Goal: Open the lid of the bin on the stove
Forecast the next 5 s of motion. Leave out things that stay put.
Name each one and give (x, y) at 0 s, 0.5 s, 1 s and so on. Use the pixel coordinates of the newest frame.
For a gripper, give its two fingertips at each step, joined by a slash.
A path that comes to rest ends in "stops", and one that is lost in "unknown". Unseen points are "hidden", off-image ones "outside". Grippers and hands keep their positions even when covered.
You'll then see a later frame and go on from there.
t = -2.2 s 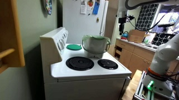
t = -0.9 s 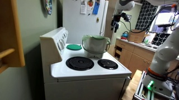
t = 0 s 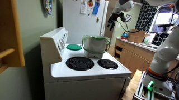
gripper: (110, 31)/(108, 28) (108, 33)/(107, 29) (108, 35)/(108, 30) (106, 37)/(107, 33) (105, 38)/(106, 34) (104, 39)/(105, 34) (103, 40)/(104, 35) (104, 39)/(104, 34) (104, 38)/(104, 33) (103, 39)/(104, 34) (104, 40)/(103, 34)

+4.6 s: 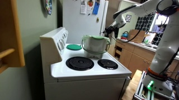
green bin lid: (96, 37) (96, 37) (96, 37) (95, 37) (95, 37) (96, 34) (97, 31) (97, 29) (97, 26) stops
gripper: (104, 39)/(103, 34) (103, 40)/(103, 34) (103, 40)/(103, 34) (103, 39)/(103, 34) (103, 39)/(103, 33) (102, 34)/(103, 27) (102, 26)/(103, 18) (100, 24)/(101, 17) (100, 20)/(102, 13) (101, 16)/(104, 8) (101, 18)/(103, 11)

